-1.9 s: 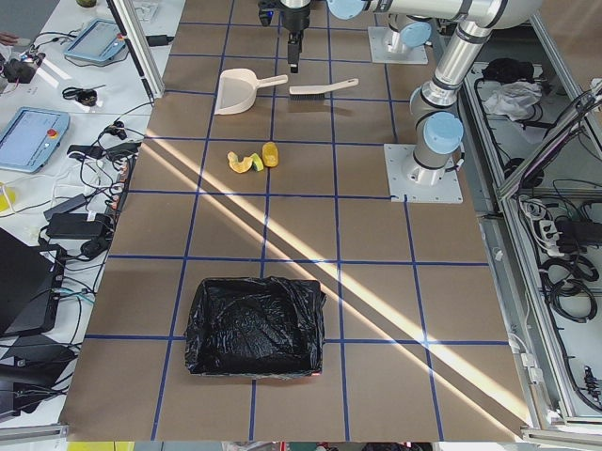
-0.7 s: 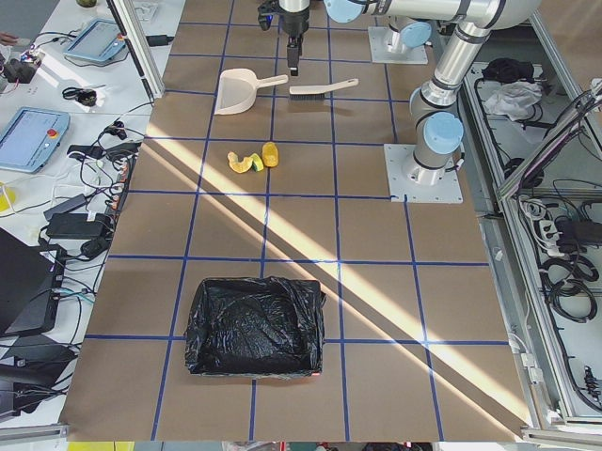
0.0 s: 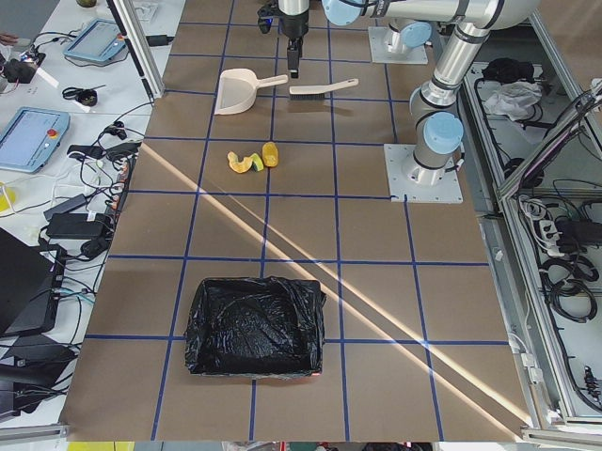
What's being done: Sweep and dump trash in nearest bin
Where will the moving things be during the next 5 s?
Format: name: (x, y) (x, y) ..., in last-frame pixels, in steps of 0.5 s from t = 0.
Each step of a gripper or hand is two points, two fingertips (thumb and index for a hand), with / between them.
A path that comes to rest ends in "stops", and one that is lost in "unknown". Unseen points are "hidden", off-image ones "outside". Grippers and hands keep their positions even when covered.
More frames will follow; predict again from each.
human hand: (12, 43)/(19, 39) (12, 43)/(18, 39) (12, 43)/(18, 39) (11, 43)/(18, 39) (11, 43)/(18, 39) (11, 43)/(18, 39) (11, 43)/(18, 39) (11, 43)/(18, 39) (9, 49)/(15, 45) (5, 61)/(10, 58) (2, 68)/(7, 66)
robot's left gripper: (295, 79)/(298, 60) (292, 81)/(295, 62) (262, 95)/(265, 76) (233, 98)/(237, 80) (231, 86)/(234, 69) (246, 82)/(248, 66) (256, 85)/(259, 70) (262, 88)/(266, 72) (267, 90)/(271, 75) (270, 92)/(274, 78) (272, 89)/(275, 83)
robot's right gripper: outside outside outside (323, 30)/(320, 18) (340, 70)/(335, 57) (347, 94)/(342, 80) (348, 96)/(343, 84) (346, 93)/(342, 83) (345, 91)/(343, 85) stops

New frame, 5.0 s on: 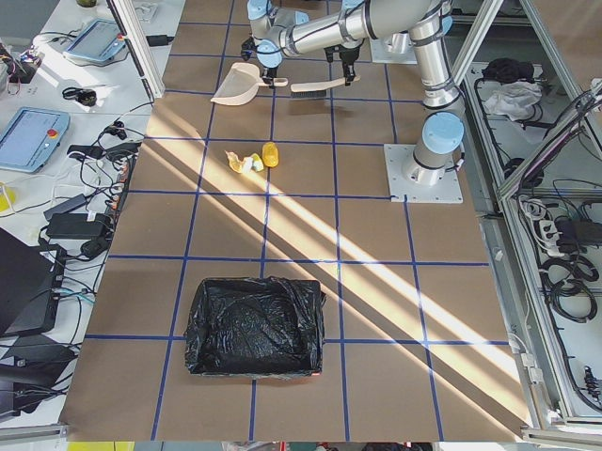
beige dustpan: (243, 85) (232, 89) (220, 93) (222, 112) (226, 135) (235, 158) (256, 180) (257, 187) (249, 187) (242, 186) (243, 185)
beige hand brush: (321, 88) (321, 88) (321, 88) (320, 86) (319, 84) (315, 84) (306, 88) (298, 103) (290, 123) (284, 141) (282, 148)
human hand: (2, 68)/(7, 66) outside outside outside outside (10, 55)/(17, 57) stops
robot's left gripper: (272, 89)/(275, 83) (266, 86)/(269, 81) (248, 91)/(252, 85) (242, 101)/(248, 95) (240, 130)/(249, 126) (245, 170)/(256, 168) (247, 201)/(258, 200) (239, 218)/(250, 217) (233, 220)/(243, 219) (232, 215)/(242, 215) (234, 215)/(244, 214)
robot's right gripper: (346, 87)/(345, 83) (346, 87)/(345, 82) (346, 87)/(345, 83) (346, 87)/(345, 83) (344, 86)/(343, 82) (335, 84)/(337, 80) (327, 97)/(329, 93) (315, 117)/(318, 112) (310, 134)/(313, 130) (305, 150)/(309, 146) (308, 158)/(310, 153)

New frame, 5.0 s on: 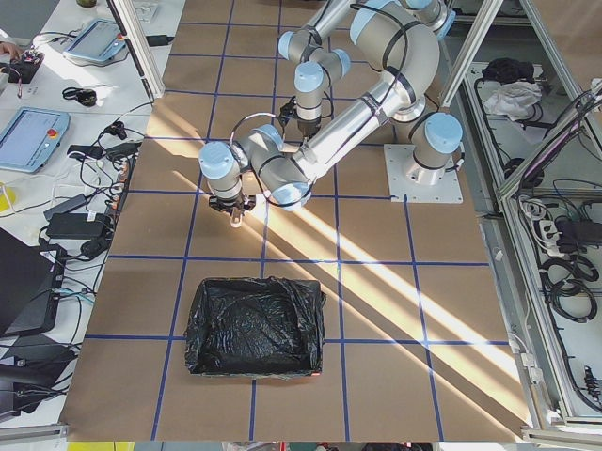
beige hand brush: (282, 148) (278, 155) (276, 159) (277, 154) (273, 150) (270, 144) (267, 138) (263, 138) (259, 147) (258, 158) (257, 157)
orange-yellow oval bread roll: hidden hidden (252, 185) (252, 185) (250, 179) (250, 181) (250, 183) (247, 188) (242, 196) (239, 189) (239, 189)
robot's left gripper: (233, 215)/(244, 214) (235, 215)/(245, 215) (236, 215)/(246, 215) (236, 215)/(246, 214) (233, 206)/(243, 206) (233, 206)/(243, 206) (233, 207)/(243, 207) (229, 218)/(239, 217) (223, 225)/(233, 225) (221, 217)/(231, 217) (221, 216)/(231, 216)
robot's right gripper: (308, 158)/(310, 153) (304, 165)/(304, 160) (298, 169)/(297, 164) (300, 152)/(301, 147) (296, 151)/(298, 146) (295, 152)/(297, 148) (294, 149)/(296, 144) (288, 143)/(290, 138) (285, 151)/(286, 146) (284, 161)/(283, 157) (282, 152)/(281, 148)

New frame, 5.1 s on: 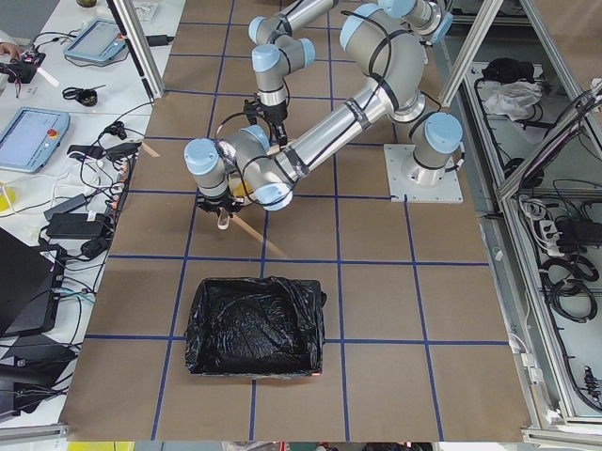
beige dustpan: (235, 187) (234, 186) (233, 192) (231, 211) (229, 231) (232, 265) (239, 308) (237, 332) (232, 345) (228, 355) (226, 355)
beige hand brush: (257, 157) (265, 126) (277, 103) (294, 96) (311, 89) (318, 87) stops
curved croissant piece: hidden hidden hidden hidden (211, 214) (214, 241) (219, 286) (231, 301) (246, 302) (258, 303) (260, 303)
yellow-green sponge piece: hidden hidden hidden hidden (224, 243) (229, 270) (239, 315) (243, 330) (244, 330) (244, 332) (240, 343)
orange-yellow oval bread roll: (239, 189) (239, 187) (240, 186) hidden hidden hidden (269, 326) hidden hidden hidden (255, 333)
robot's left gripper: (221, 216)/(231, 216) (220, 215)/(230, 215) (224, 218)/(235, 216) (230, 231)/(241, 229) (238, 273)/(251, 270) (255, 327)/(269, 323) (266, 364)/(281, 359) (256, 393)/(272, 388) (240, 401)/(257, 399) (236, 388)/(253, 390) (229, 381)/(246, 385)
robot's right gripper: (284, 147)/(283, 143) (293, 119)/(294, 114) (314, 91)/(315, 86) (337, 90)/(337, 85) (344, 90)/(345, 85) stops

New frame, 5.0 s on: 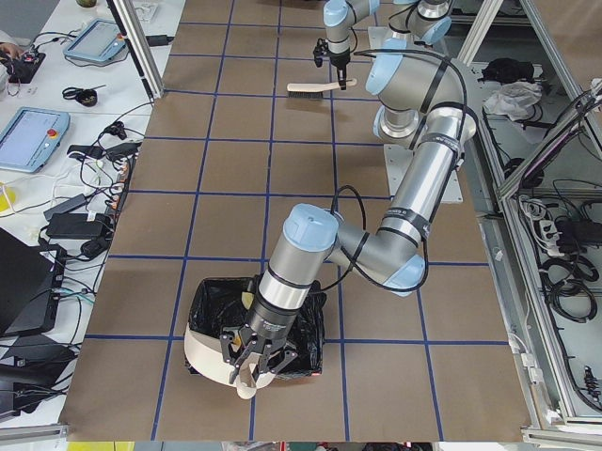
beige dustpan: (228, 357) (205, 328) (176, 258) (146, 183) (135, 131) (153, 112) (171, 93) (187, 83) (200, 88) (213, 93) (218, 91)
robot's left gripper: (230, 382)/(247, 386) (202, 345)/(220, 352) (159, 268)/(175, 276) (138, 189)/(153, 195) (143, 143)/(156, 146) (166, 111)/(176, 109) (203, 98)/(208, 92) (221, 85)/(223, 78) (235, 89)/(238, 82) (242, 91)/(244, 85) (247, 87)/(248, 82)
robot's right gripper: (342, 91)/(343, 86) (342, 93)/(342, 82) (328, 82)/(327, 69) (303, 42)/(301, 26) outside outside stops

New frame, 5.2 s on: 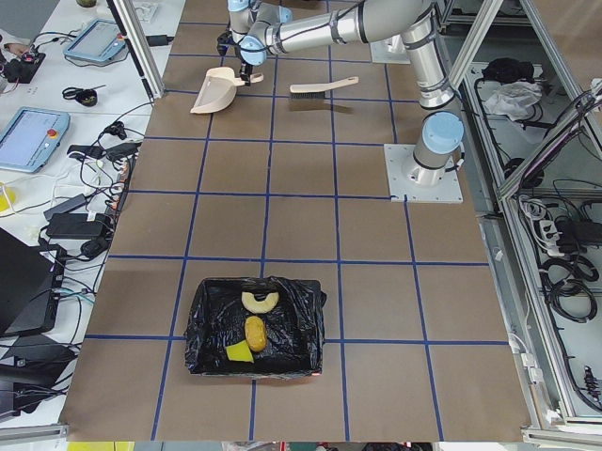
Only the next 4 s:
robot's left gripper: (248, 86)/(250, 81) (251, 84)/(252, 79) (253, 84)/(254, 78) (252, 85)/(255, 71) (241, 78)/(246, 63) (245, 85)/(248, 69) (271, 61)/(274, 45) (283, 61)/(286, 43) (283, 63)/(286, 45)

